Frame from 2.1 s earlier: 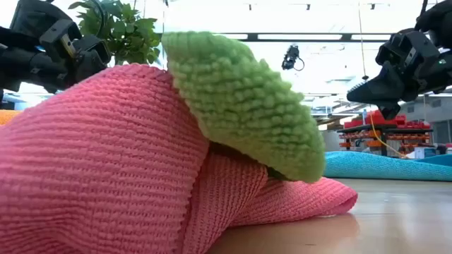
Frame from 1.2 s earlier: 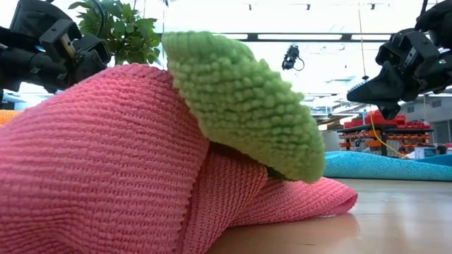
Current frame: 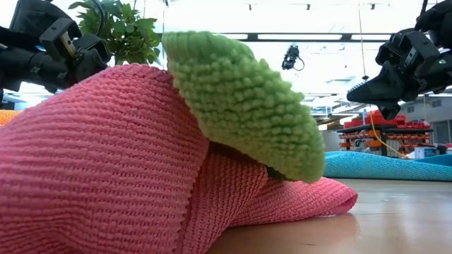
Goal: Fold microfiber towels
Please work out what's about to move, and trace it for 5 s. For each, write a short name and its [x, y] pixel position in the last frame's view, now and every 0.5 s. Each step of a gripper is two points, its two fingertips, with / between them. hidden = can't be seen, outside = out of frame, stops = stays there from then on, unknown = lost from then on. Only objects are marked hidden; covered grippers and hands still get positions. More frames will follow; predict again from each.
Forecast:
blue microfiber towel: [367, 166] [367, 166] [367, 166] [367, 166] [367, 166] [367, 166] [367, 166] [367, 167] [366, 167] [355, 146] [321, 100]
robot's left gripper: [141, 92]/[139, 85] [145, 90]/[145, 84] [188, 35]/[188, 34] [231, 69]/[232, 68] [263, 105]/[266, 103] [249, 151]/[254, 150] [249, 157]/[254, 155] [252, 167]/[256, 165] [256, 164]/[256, 164] [268, 95]/[268, 94] [260, 42]/[260, 42]
robot's right gripper: [346, 98]/[345, 99] [346, 98]/[345, 99] [345, 98]/[345, 98] [346, 92]/[346, 93] [371, 99]/[371, 100] [419, 130]/[419, 131] [419, 132]/[423, 139] [444, 156]/[446, 159] outside [403, 112]/[404, 113] [361, 57]/[361, 57]

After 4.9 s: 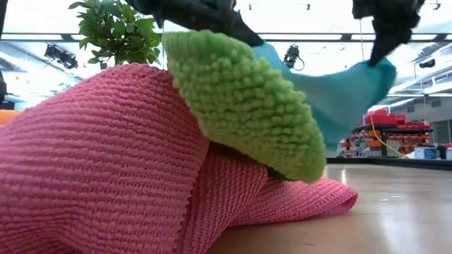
blue microfiber towel: [321, 99] [321, 107] [392, 113] [384, 105] [372, 104] [359, 105] [348, 120] [337, 135] [331, 147] [343, 149] [351, 148]
robot's left gripper: [263, 45]/[263, 44] [250, 59]/[252, 55] [258, 85]/[260, 75] [315, 36]/[320, 28] [333, 34]/[338, 27] [334, 36]/[335, 35] [294, 89]/[294, 89] [287, 95]/[287, 95] [287, 96]/[287, 95] [281, 103]/[282, 98] [257, 122]/[256, 111]
robot's right gripper: [369, 63]/[369, 64] [359, 60]/[359, 60] [387, 38]/[387, 39] [360, 25]/[360, 25] [340, 23]/[340, 23] [338, 21]/[338, 23] [381, 76]/[385, 85] [420, 150]/[443, 155] [413, 166]/[428, 171] [409, 150]/[410, 150] [395, 81]/[396, 81]

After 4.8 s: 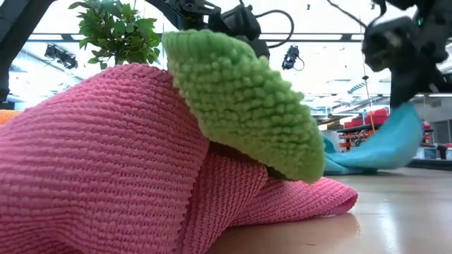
blue microfiber towel: [350, 150] [352, 145] [355, 141] [355, 142] [356, 142] [357, 143] [357, 143] [357, 143] [333, 107] [313, 78] [314, 75]
robot's left gripper: [262, 118]/[263, 109] [243, 131]/[238, 126] [290, 111]/[286, 114] [287, 140]/[283, 147] [283, 134]/[280, 141] [290, 146]/[287, 154] [292, 145]/[291, 149] [295, 142]/[295, 142] [274, 19]/[274, 19] outside outside
robot's right gripper: [395, 104]/[395, 105] [407, 77]/[407, 77] [407, 77]/[407, 77] [408, 77]/[408, 77] [409, 78]/[409, 78] [409, 78]/[409, 78] [409, 78]/[409, 78] [409, 78]/[409, 78] [379, 18]/[379, 18] outside outside

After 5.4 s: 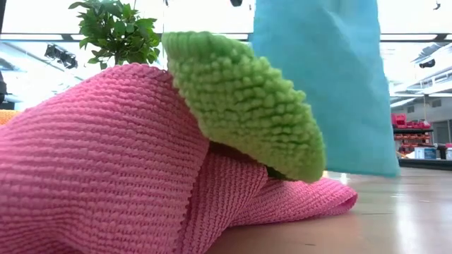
blue microfiber towel: [321, 83] [320, 89] [341, 112] [364, 131] [354, 148] [346, 163] [345, 165] [345, 168] [345, 168] [350, 169] [357, 170]
robot's left gripper: outside outside [270, 38]/[270, 38] [280, 68]/[280, 68] [251, 112]/[251, 111] [239, 125]/[239, 125] [237, 126]/[238, 126] [235, 131]/[242, 128] [255, 151]/[255, 150] [273, 171]/[273, 170] [294, 96]/[294, 96]
robot's right gripper: outside outside outside outside [370, 116]/[370, 116] [361, 137]/[361, 137] [354, 137]/[354, 137] [356, 135]/[364, 135] [393, 150]/[394, 150] [446, 171]/[446, 171] [364, 116]/[364, 116]

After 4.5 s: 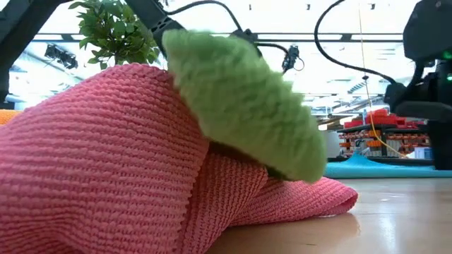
blue microfiber towel: [350, 169] [357, 170] [364, 171] [385, 176] [388, 176] [388, 177] [395, 179] [399, 181] stops
pink microfiber towel: [134, 173] [134, 173] [134, 173] [134, 173] [134, 173] [121, 171] [118, 171] stops
green microfiber towel: [244, 106] [244, 106] [244, 106] [244, 106] [244, 106] [225, 87] [216, 117] [210, 135] stops
robot's left gripper: [273, 171]/[273, 170] [294, 96]/[294, 96] [253, 148]/[253, 148] [260, 154]/[260, 154] [269, 123]/[269, 122] [212, 179]/[211, 179] [154, 145]/[154, 145] [275, 56]/[276, 56] [394, 115]/[394, 115] [388, 143]/[388, 143] [373, 180]/[373, 180]
robot's right gripper: [446, 171]/[446, 171] [364, 116]/[364, 116] [326, 168]/[326, 168] [425, 177]/[425, 177] [409, 121]/[410, 121] [342, 173]/[342, 173] outside outside outside outside outside

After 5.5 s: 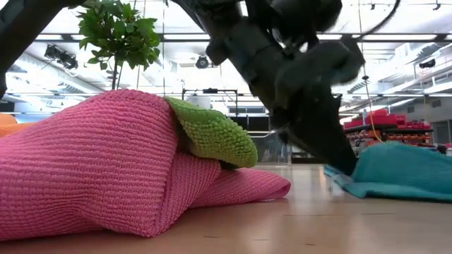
blue microfiber towel: [401, 176] [399, 180] [399, 180] [401, 181] [401, 181] [401, 180] [400, 179] [401, 173] [398, 136] [383, 115] [371, 152]
robot's left gripper: [355, 168]/[355, 168] [366, 135]/[365, 136] [377, 143]/[363, 152] [373, 194]/[357, 204] [357, 191]/[353, 195] [352, 194]/[347, 198] [338, 205]/[334, 209] [336, 224]/[336, 224] [335, 88]/[335, 87] outside [274, 108]/[274, 107]
robot's right gripper: outside outside outside outside outside outside outside outside outside outside [449, 122]/[449, 122]

